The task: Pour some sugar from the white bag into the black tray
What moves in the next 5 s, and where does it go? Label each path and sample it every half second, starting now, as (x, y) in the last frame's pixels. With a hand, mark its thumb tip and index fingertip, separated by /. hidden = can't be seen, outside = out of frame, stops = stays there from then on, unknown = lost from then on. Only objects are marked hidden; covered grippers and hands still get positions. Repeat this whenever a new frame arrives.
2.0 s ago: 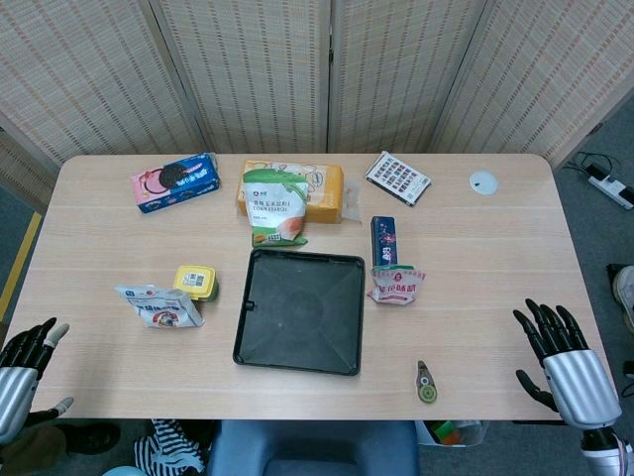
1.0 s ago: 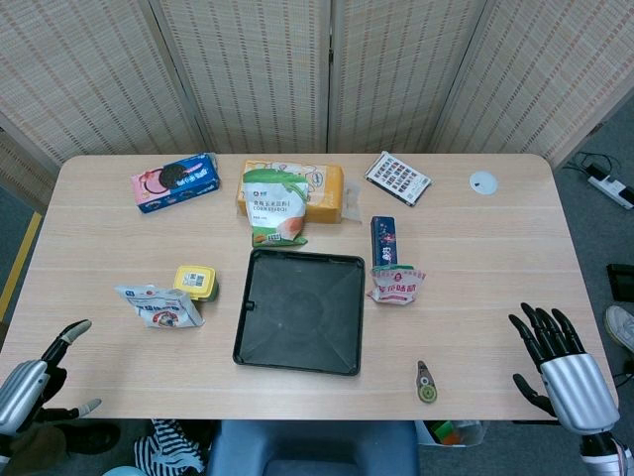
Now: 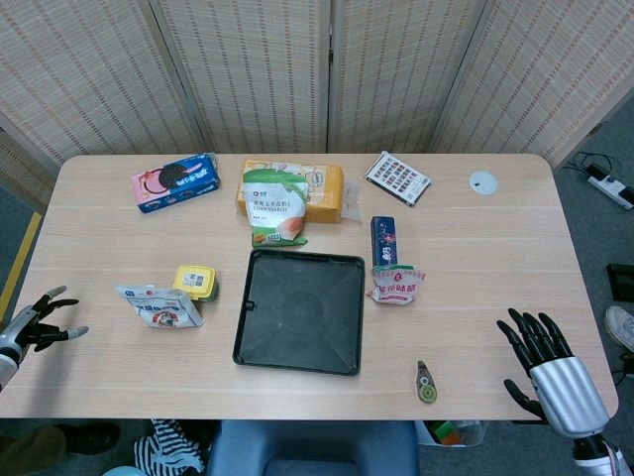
white sugar bag: (162, 306) (162, 306) (162, 306) (162, 306) (162, 306) (163, 310) (162, 311) (145, 313) (152, 318) (183, 305) (181, 300)
left robot hand: (87, 329)/(65, 288) (124, 335)/(116, 295) (139, 326)/(127, 294) (154, 328)/(138, 298) (163, 327)/(144, 299) (169, 328)/(150, 301) (170, 327)/(152, 302) (150, 330)/(142, 295) (153, 335)/(143, 298) (177, 322)/(164, 287) (173, 313)/(161, 288)
right robot hand: (506, 381)/(498, 321) (504, 383)/(496, 324) (504, 384)/(496, 324) (505, 384)/(497, 324) (507, 382)/(500, 323) (508, 380)/(502, 321) (507, 380)/(501, 320) (502, 382)/(493, 323) (498, 386)/(487, 326) (503, 391)/(493, 332) (503, 394)/(492, 335)

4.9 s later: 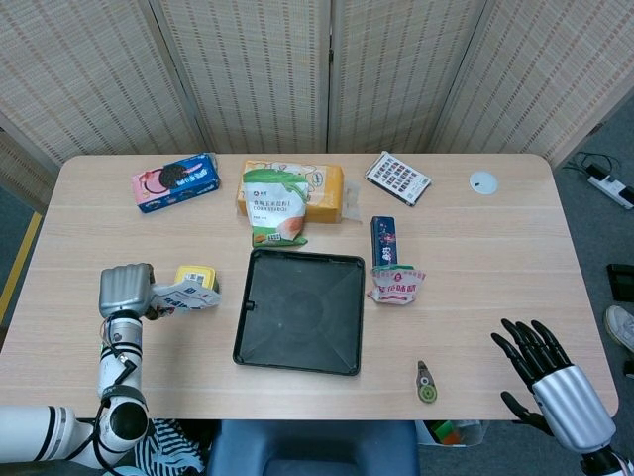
white sugar bag: (179, 297) (190, 310) (201, 319) (210, 318) (225, 324) (241, 315) (236, 306) (199, 304) (181, 310) (189, 309) (199, 306)
left robot hand: (171, 310)/(158, 286) (181, 322)/(171, 297) (193, 327)/(182, 305) (206, 325)/(194, 303) (221, 334)/(207, 309) (235, 335)/(220, 300) (229, 331)/(213, 291) (193, 327)/(178, 290) (177, 331)/(162, 298) (187, 330)/(170, 299) (194, 331)/(179, 294)
right robot hand: (503, 394)/(492, 334) (501, 397)/(490, 338) (500, 402)/(487, 344) (499, 403)/(485, 345) (499, 403)/(485, 346) (496, 402)/(480, 345) (494, 401)/(477, 344) (493, 399)/(477, 342) (492, 396)/(477, 339) (493, 393)/(478, 336) (494, 391)/(479, 333)

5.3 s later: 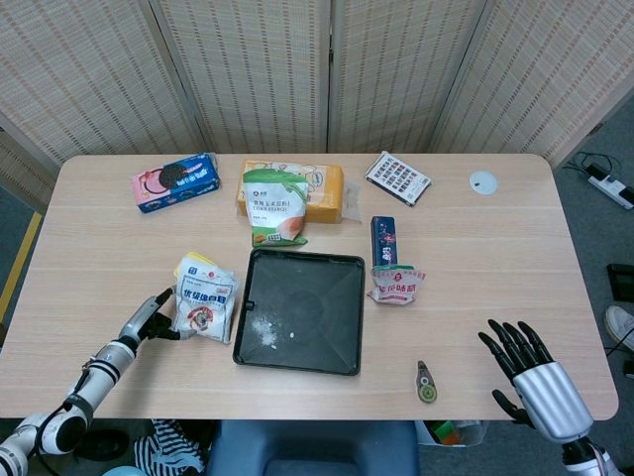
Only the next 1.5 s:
left robot hand: (196, 331)/(182, 286) (163, 317)/(150, 255) (92, 372)/(93, 300) (56, 424)/(54, 347)
right robot hand: (494, 391)/(479, 333) (494, 393)/(479, 335) (507, 381)/(498, 321) (533, 366)/(535, 305)

